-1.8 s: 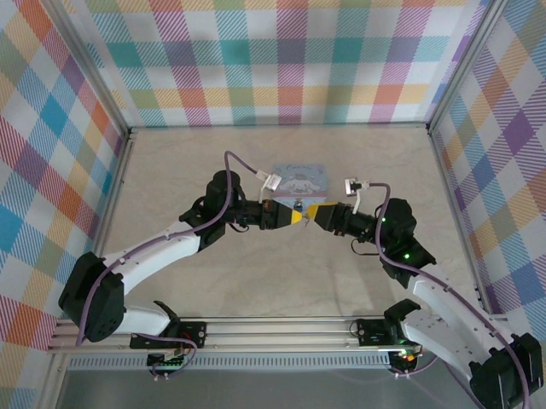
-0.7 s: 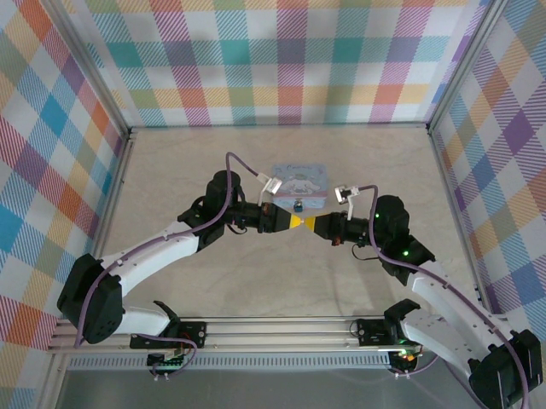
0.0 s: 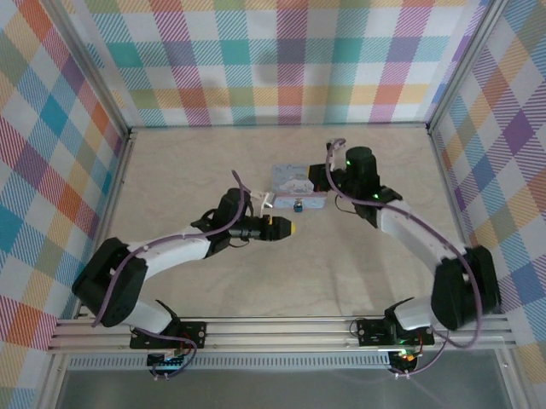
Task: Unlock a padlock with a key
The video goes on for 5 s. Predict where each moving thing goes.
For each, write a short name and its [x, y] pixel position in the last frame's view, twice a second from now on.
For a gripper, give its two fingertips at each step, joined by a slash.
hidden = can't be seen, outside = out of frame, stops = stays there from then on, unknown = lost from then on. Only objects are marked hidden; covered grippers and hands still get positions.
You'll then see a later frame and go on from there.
light blue cartoon tin box: [299, 186] [299, 186] [299, 186] [302, 188] [312, 187] [316, 185] stops
small blue padlock: [298, 205] [298, 205] [298, 205] [298, 208] [310, 206] stops
robot's left gripper: [285, 225]/[295, 226] [287, 224]/[298, 226] [285, 209]/[307, 213] [289, 206]/[311, 212] [304, 206]/[322, 215] [303, 201]/[322, 205] [281, 206]/[303, 210] [267, 203]/[289, 204] [288, 207]/[310, 212] [298, 201]/[318, 208] [306, 202]/[324, 210]
robot's right gripper: [310, 165]/[310, 165] [309, 139]/[309, 139] [306, 146]/[306, 146] [304, 158]/[305, 158] [299, 157]/[300, 157] [302, 157]/[302, 157] [303, 159]/[303, 158] [318, 154]/[318, 154] [336, 158]/[337, 159] [330, 158]/[330, 158] [330, 156]/[330, 156]

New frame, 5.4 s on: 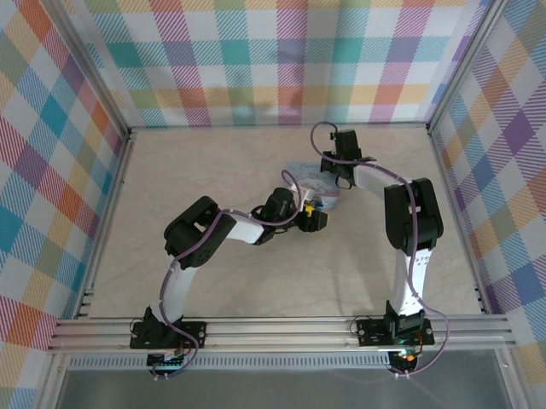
light blue cartoon tin box: [311, 185] [311, 186] [307, 187] [305, 188] [300, 192] [299, 190] [301, 187] stops
small blue padlock: [313, 204] [309, 205] [303, 206] [300, 208] [292, 211] [294, 208] [300, 202] [302, 199] stops
small silver keys on ring: hidden hidden hidden hidden hidden hidden [322, 212] [313, 211] [310, 208] [308, 205] [307, 204]
robot's left gripper: [316, 208]/[330, 215] [311, 206]/[327, 211] [305, 207]/[315, 208] [304, 209]/[306, 209] [293, 214]/[295, 214] [297, 207]/[299, 207] [302, 198]/[304, 197] [303, 197]/[305, 196] stops
robot's right gripper: [327, 157]/[328, 157] [327, 159]/[328, 159] [323, 162]/[323, 162] [323, 163]/[324, 163] [325, 162]/[325, 162] [326, 179]/[327, 179] [327, 208]/[327, 208] [318, 209]/[318, 209] [313, 204]/[313, 205] stops

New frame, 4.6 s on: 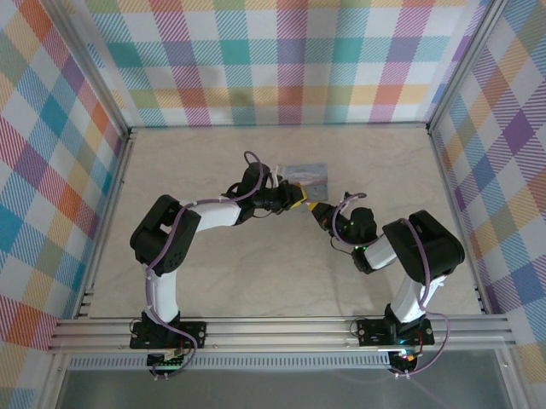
light blue cartoon tin box: [302, 184] [303, 183] [303, 183] [303, 182] [302, 176] [301, 169] [300, 164] [299, 163] [295, 167] [295, 172] [298, 178]
small blue padlock: [303, 198] [303, 197] [304, 197] [303, 196] [302, 191] [300, 184] [299, 180] [298, 180] [295, 184] [296, 191] [300, 199]
small silver keys on ring: [307, 204] [307, 204] [307, 205] [307, 204] [306, 198] [305, 192] [304, 187] [303, 186] [300, 190] [300, 197] [303, 206]
robot's left gripper: [305, 195]/[307, 194] [305, 194]/[307, 192] [305, 194]/[307, 193] [306, 194]/[307, 193] [306, 193]/[307, 191] [303, 182]/[304, 180] [303, 178]/[304, 177] [302, 178]/[303, 176] [299, 180]/[300, 179] [298, 188]/[299, 186] [302, 196]/[303, 195]
robot's right gripper: [311, 203]/[311, 204] [310, 203]/[310, 203] [311, 205]/[311, 205] [312, 204]/[312, 204] [311, 201]/[312, 202] [308, 191]/[308, 191] [309, 183]/[309, 184] [307, 183]/[307, 183] [303, 187]/[303, 187] [300, 194]/[300, 194] [307, 204]/[308, 204]

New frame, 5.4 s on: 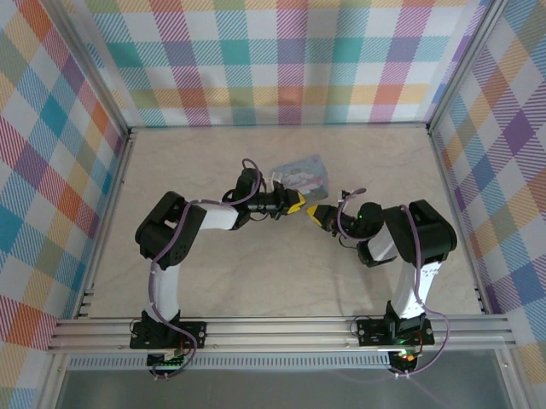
light blue cartoon tin box: [300, 180] [294, 176] [294, 175] [294, 175] [294, 175] [294, 174] [294, 173] [292, 172] [288, 171] [286, 171] [301, 186]
small blue padlock: [301, 201] [293, 194] [293, 194] [293, 193] [293, 193] [293, 192] [293, 191] [292, 190] [289, 190] [288, 191] [297, 203]
small silver keys on ring: [305, 210] [316, 210] [302, 206] [300, 205] [300, 203] [299, 201] [299, 198] [298, 196] [294, 196] [292, 196] [301, 208]
robot's left gripper: [303, 199]/[304, 197] [296, 193]/[297, 191] [296, 192]/[297, 191] [296, 191]/[297, 190] [296, 191]/[297, 190] [297, 191]/[298, 189] [298, 190]/[299, 189] [296, 186]/[297, 185] [296, 183]/[296, 181] [292, 190]/[293, 189] [301, 200]/[302, 198]
robot's right gripper: [310, 208]/[310, 208] [319, 209]/[319, 209] [303, 204]/[303, 204] [305, 204]/[305, 204] [305, 202]/[305, 202] [303, 200]/[303, 200] [303, 199]/[303, 199] [301, 193]/[301, 193] [295, 187]/[295, 187] [292, 190]/[291, 198] [301, 201]/[305, 207]

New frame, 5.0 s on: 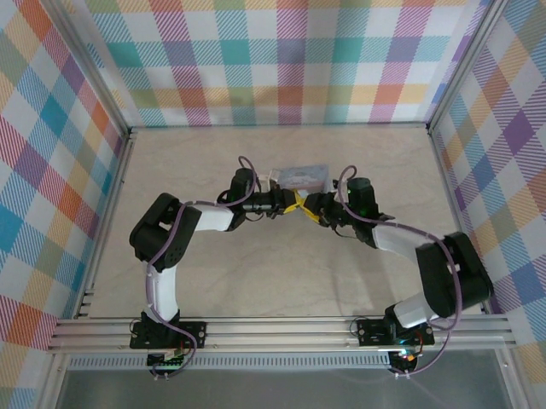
light blue cartoon tin box: [301, 186] [301, 187] [300, 187] [300, 187] [299, 188] [300, 193] [301, 196] stops
small blue padlock: [297, 203] [297, 209] [294, 209] [292, 210] [291, 211] [288, 214] [286, 216] [284, 215] [277, 216] [266, 228] [253, 246]
small silver keys on ring: [301, 208] [300, 216] hidden hidden hidden hidden hidden hidden hidden hidden [258, 254]
robot's left gripper: [300, 199]/[302, 198] [299, 207]/[300, 205] [298, 207]/[300, 206] [298, 206]/[300, 205] [296, 207]/[297, 206] [288, 217]/[297, 212] [264, 198]/[277, 193] [273, 179]/[285, 175] [273, 187]/[284, 183] [237, 186]/[252, 179] [218, 203]/[236, 195]
robot's right gripper: [301, 201]/[305, 207] [301, 214]/[309, 213] [292, 215]/[303, 210] [293, 213]/[298, 210] [293, 213]/[294, 212] [294, 225]/[295, 225] [290, 223]/[290, 223] [289, 220]/[289, 220] [278, 216]/[279, 215] [268, 225]/[268, 225] [257, 248]/[257, 247]

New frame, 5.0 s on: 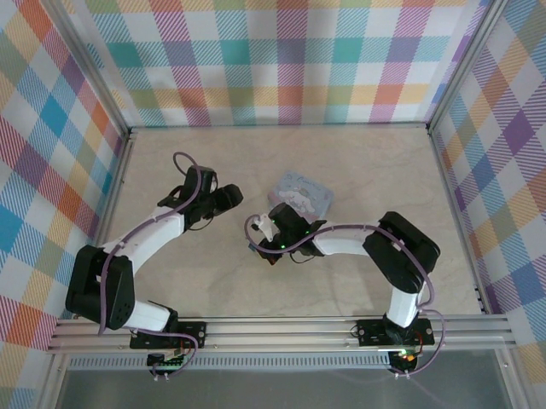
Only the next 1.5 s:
robot's left gripper: [218, 202]/[236, 195] [202, 204]/[229, 193] [159, 190]/[190, 182] [165, 211]/[194, 207]
robot's right gripper: [257, 247]/[257, 247] [269, 222]/[292, 208] [356, 194]/[388, 193] [368, 198]/[398, 200]

